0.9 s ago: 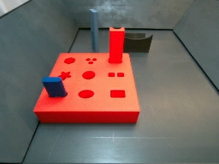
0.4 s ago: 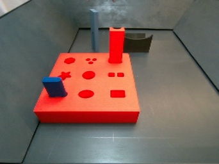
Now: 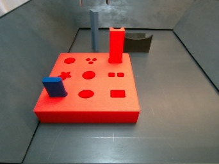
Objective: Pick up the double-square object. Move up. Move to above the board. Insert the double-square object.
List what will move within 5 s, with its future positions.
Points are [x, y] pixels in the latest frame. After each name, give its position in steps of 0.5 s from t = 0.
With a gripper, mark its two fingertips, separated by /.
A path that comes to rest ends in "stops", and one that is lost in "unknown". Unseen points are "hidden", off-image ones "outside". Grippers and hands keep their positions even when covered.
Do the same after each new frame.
gray-blue double-square peg: [94, 30] [94, 30] [94, 30] [94, 28] [94, 26] [90, 19] [85, 11] [79, 2] hidden hidden [100, 3]
gripper: [107, 5]/[84, 6] [105, 15]/[84, 17] [99, 20]/[90, 22] [98, 20]/[88, 21] [98, 18]/[89, 19] [97, 5]/[86, 6] outside outside outside outside outside

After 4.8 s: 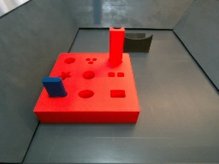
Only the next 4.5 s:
gray-blue double-square peg: [98, 0] [104, 7] [110, 13] [115, 21] [115, 35] [116, 45] [123, 46] [121, 46] [118, 49] [116, 58]
gripper: outside outside outside outside [125, 24]/[114, 18] [125, 37]/[120, 31] [130, 38]/[127, 32] [126, 39]/[124, 32] [125, 40]/[123, 33] [118, 49]/[117, 42]

